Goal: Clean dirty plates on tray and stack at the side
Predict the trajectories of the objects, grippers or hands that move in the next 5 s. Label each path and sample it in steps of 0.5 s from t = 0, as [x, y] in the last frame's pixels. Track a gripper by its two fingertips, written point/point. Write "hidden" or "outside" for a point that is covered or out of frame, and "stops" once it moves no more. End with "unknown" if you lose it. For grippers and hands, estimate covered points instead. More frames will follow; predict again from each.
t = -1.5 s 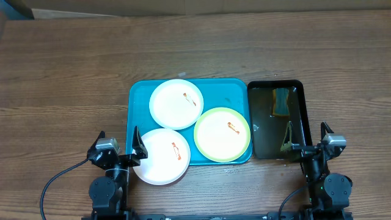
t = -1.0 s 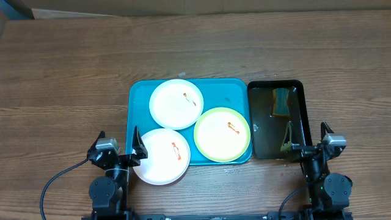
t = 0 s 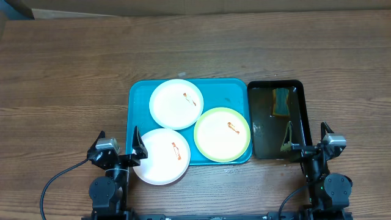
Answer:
robot's left gripper: [104, 132]/[135, 127] [104, 132]/[135, 127] [104, 132]/[135, 127] [104, 132]/[135, 127] [104, 132]/[135, 127] [104, 132]/[135, 127] [104, 132]/[135, 127] [104, 132]/[135, 127] [104, 132]/[136, 127] [110, 124]/[142, 121] [131, 103]/[157, 94]
robot's right gripper: [289, 123]/[321, 123] [289, 123]/[321, 123] [289, 123]/[321, 123] [289, 123]/[321, 123] [289, 123]/[321, 123] [289, 123]/[321, 123] [290, 122]/[319, 121] [293, 95]/[326, 101] [274, 91]/[297, 97] [271, 102]/[294, 108] [271, 100]/[291, 106]

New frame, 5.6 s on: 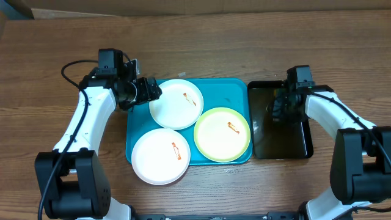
robot's left gripper: [141, 98]/[161, 92] [147, 97]/[168, 94] [145, 97]/[167, 94] [145, 97]/[167, 94] [145, 97]/[166, 94] [148, 100]/[164, 98] [152, 104]/[163, 102] [146, 102]/[159, 100] [143, 109]/[153, 108] [144, 112]/[153, 110] [147, 112]/[151, 111]
robot's right gripper: [276, 114]/[282, 116] [272, 124]/[288, 128] [274, 102]/[291, 106] [274, 102]/[290, 106] [273, 104]/[289, 107] [277, 107]/[284, 109] stops

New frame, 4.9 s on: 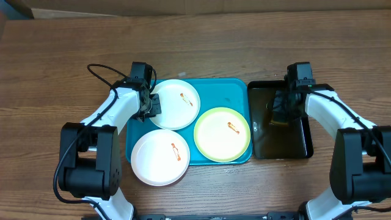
green and yellow sponge: [280, 111] [280, 111] [280, 112] [282, 110] [280, 107] [274, 105] [241, 92] [200, 76] [190, 99] stops
robot's left gripper: [147, 112]/[151, 112] [147, 109]/[151, 109] [149, 108]/[149, 108] [149, 108]/[150, 108] [152, 107]/[152, 107] stops
robot's right gripper: [277, 107]/[284, 109] [277, 107]/[284, 109] [277, 107]/[284, 109] [283, 108]/[283, 108] [282, 108]/[282, 108] [273, 103]/[273, 103] [272, 91]/[272, 91] [201, 74]/[201, 73] [192, 94]/[193, 94] [193, 93]/[193, 93] [192, 97]/[192, 97]

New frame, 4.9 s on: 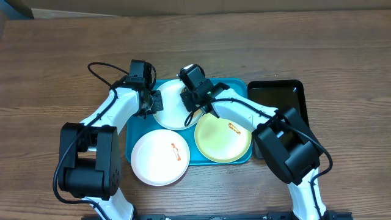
white plate: [178, 105] [178, 105] [178, 105] [178, 104] [178, 104] [178, 104] [178, 105] [178, 96] [180, 70] [218, 65] [258, 81]
green and yellow sponge: [192, 101] [186, 106] [200, 82] [250, 101] [280, 113] stops
robot's left gripper: [153, 107]/[153, 107] [153, 108]/[153, 108] [153, 108]/[153, 108] [153, 106]/[153, 106] [150, 106]/[156, 105] [150, 107]/[156, 106] [151, 109]/[156, 108] [153, 102]/[153, 102] [153, 71]/[153, 71] [190, 62]/[190, 62] [229, 72]/[229, 72]
robot's right gripper: [192, 97]/[192, 97] [181, 103]/[181, 103] [201, 79]/[201, 79] [278, 97]/[278, 97] [274, 108]/[286, 111] [289, 79]/[308, 87] [297, 78]/[324, 91] [297, 77]/[324, 90] [297, 77]/[324, 90] [297, 77]/[324, 90] [298, 67]/[324, 80]

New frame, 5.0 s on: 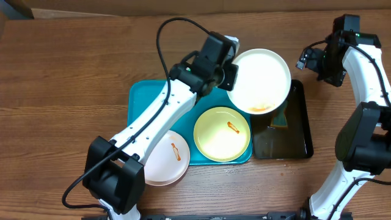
white plate: [258, 81] [270, 82] [277, 90] [284, 99] [288, 98] [290, 95] [261, 92] [126, 68] [81, 95] [84, 98] [86, 99]
robot's left gripper: [229, 72]/[229, 72] [242, 72]/[242, 72] [257, 83]/[257, 83] [269, 89]/[269, 90] [271, 82]/[271, 82] [276, 84]/[276, 84] [239, 78]/[239, 78] [100, 77]/[100, 77] [62, 112]/[62, 112] [70, 116]/[80, 103] [124, 102]/[136, 96]
robot's right gripper: [298, 67]/[324, 80] [326, 63]/[348, 82] stops

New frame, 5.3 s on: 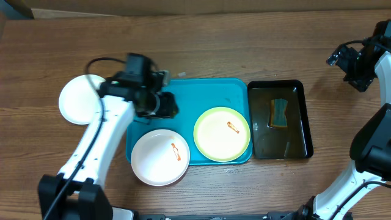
yellow-green plate: [222, 134] [222, 134] [222, 134] [222, 134] [222, 134] [222, 134] [222, 134] [222, 134] [222, 134] [217, 124] [210, 109]
robot's left gripper: [166, 111]/[178, 110] [192, 121]/[202, 123] [193, 125]/[198, 126] [193, 127]/[198, 127] [196, 127]/[200, 128] [194, 127]/[198, 127] [194, 126]/[198, 127] [193, 126]/[197, 127] [194, 126]/[197, 126] [194, 124]/[194, 124] [177, 96]/[189, 98]

